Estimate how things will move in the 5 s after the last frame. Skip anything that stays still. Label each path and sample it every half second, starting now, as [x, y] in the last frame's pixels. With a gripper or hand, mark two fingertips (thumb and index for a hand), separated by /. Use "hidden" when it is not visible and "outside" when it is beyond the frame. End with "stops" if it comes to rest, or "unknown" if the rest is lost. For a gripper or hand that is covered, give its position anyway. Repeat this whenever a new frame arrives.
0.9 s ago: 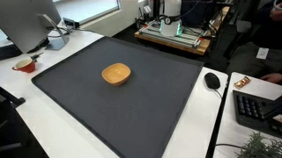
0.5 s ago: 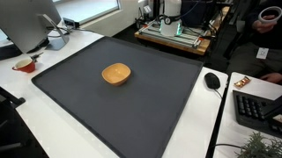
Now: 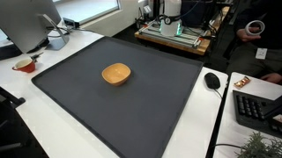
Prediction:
white VR controller: [254, 29] [271, 15] [255, 28] [264, 20] [248, 40] [252, 40] [260, 35] [260, 40] [259, 40] [259, 37] [261, 31]
hand on the left: [254, 30]/[260, 37] [268, 11]/[266, 20] [253, 23]/[255, 31] [265, 19]/[259, 25] [246, 38]/[244, 45] [251, 40]/[248, 46] [257, 32]/[254, 40] [257, 38]/[255, 46] [257, 38]/[254, 46] [257, 35]/[254, 43] [259, 30]/[254, 38]
gripper: outside [144, 5]/outside [133, 23]/[153, 22] [128, 36]/[145, 37] [125, 40]/[141, 41] [120, 55]/[134, 54] [120, 57]/[134, 56] [117, 61]/[130, 60] [123, 70]/[130, 68] [125, 71]/[126, 71] [127, 71]/[127, 70]

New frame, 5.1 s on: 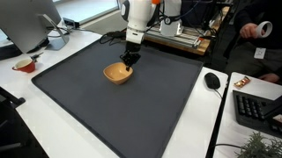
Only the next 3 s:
orange bowl: [118, 73] [119, 71] [118, 69] [119, 68] [119, 67] [119, 67] [121, 70]
white VR controller: [261, 30] [260, 29] [262, 25] [267, 21] [270, 21] [268, 22] [263, 32]
hand on the left: [260, 29]/[255, 37] [258, 27]/[253, 36] [260, 24]/[254, 33] [265, 20]/[260, 30] [267, 21]/[263, 32] [266, 21]/[262, 30] [262, 31]/[257, 40]
gripper: [128, 70]/[128, 70] [129, 68]/[130, 68] [127, 66]/[128, 66] [129, 65]/[130, 65] stops

